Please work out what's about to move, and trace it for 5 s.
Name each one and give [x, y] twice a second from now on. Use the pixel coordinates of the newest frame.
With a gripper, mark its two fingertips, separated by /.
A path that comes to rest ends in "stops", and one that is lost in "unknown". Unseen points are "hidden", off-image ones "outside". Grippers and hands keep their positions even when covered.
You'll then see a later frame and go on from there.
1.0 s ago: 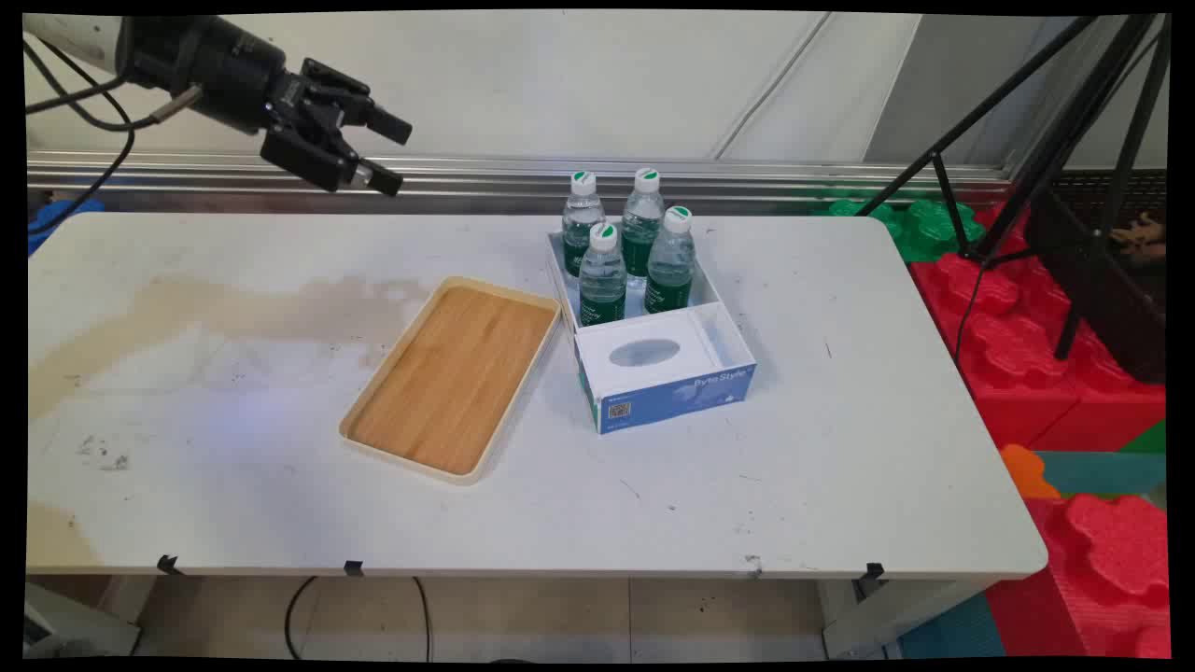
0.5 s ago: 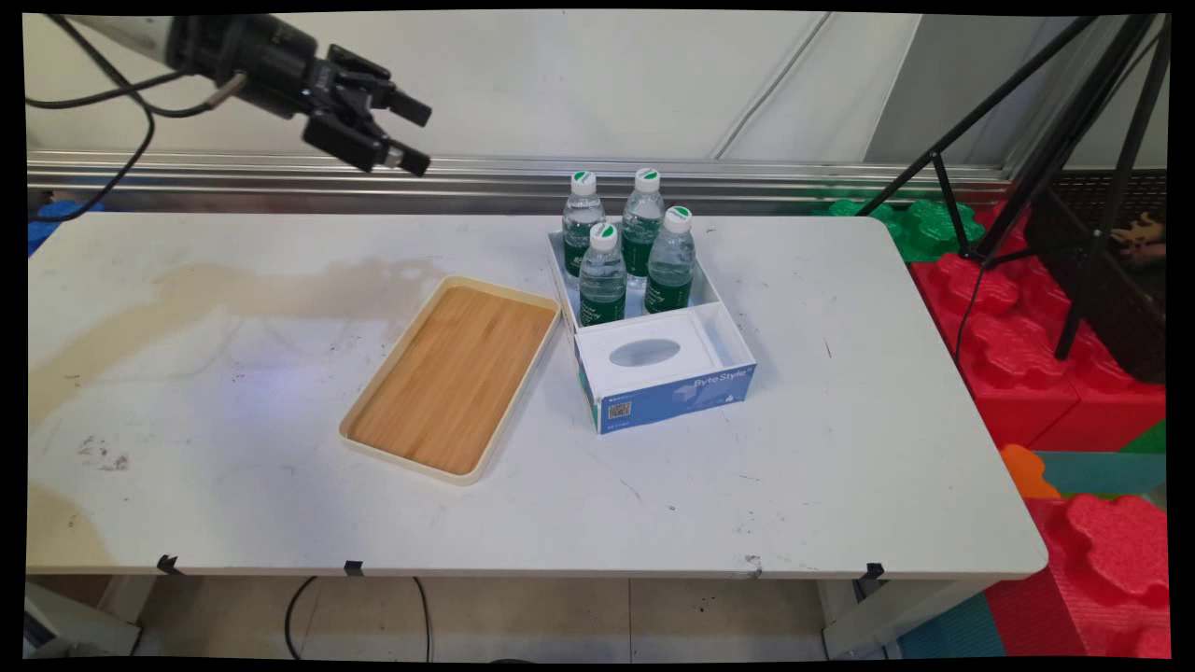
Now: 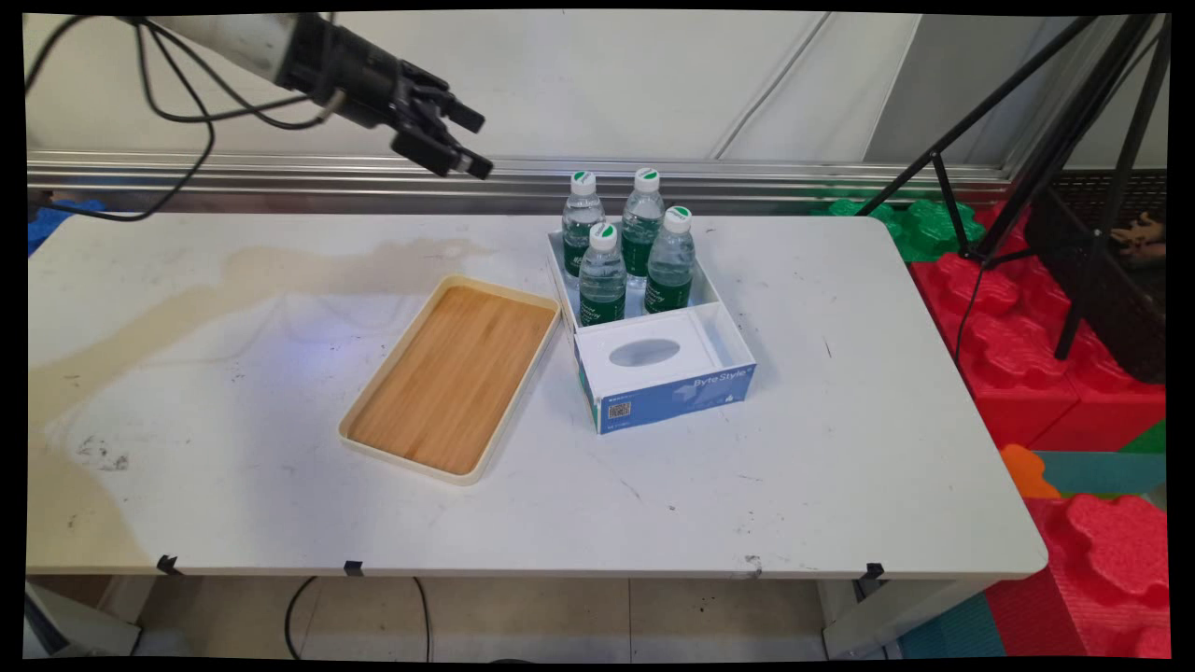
water bottle with green label: [583, 230] [583, 230] [583, 230] [584, 227] [587, 224] [584, 210] [577, 190] [562, 165] [524, 147] [482, 173] [446, 240]
black robot gripper: [487, 170]/[480, 123] [531, 203]/[520, 160] [564, 229]/[553, 189] [582, 237]/[574, 204] [593, 237]/[591, 212] [593, 226]/[593, 203] [586, 206]/[585, 182] [571, 181]/[570, 155] [533, 163]/[533, 134] [491, 193]/[493, 159] [451, 262]/[457, 223]

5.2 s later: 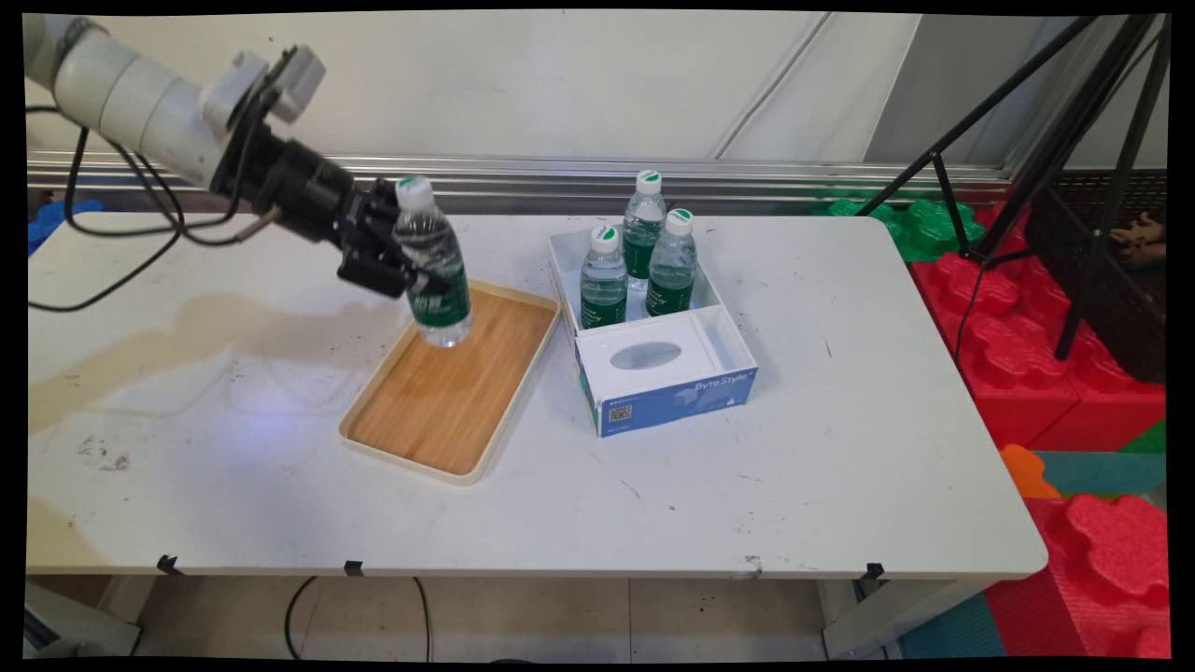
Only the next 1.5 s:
water bottle with green label: [431, 267] [430, 327] [438, 364] [443, 379]
black robot gripper: [435, 289]/[443, 248] [435, 347]/[442, 306] [439, 383]/[447, 341] [443, 399]/[452, 357]

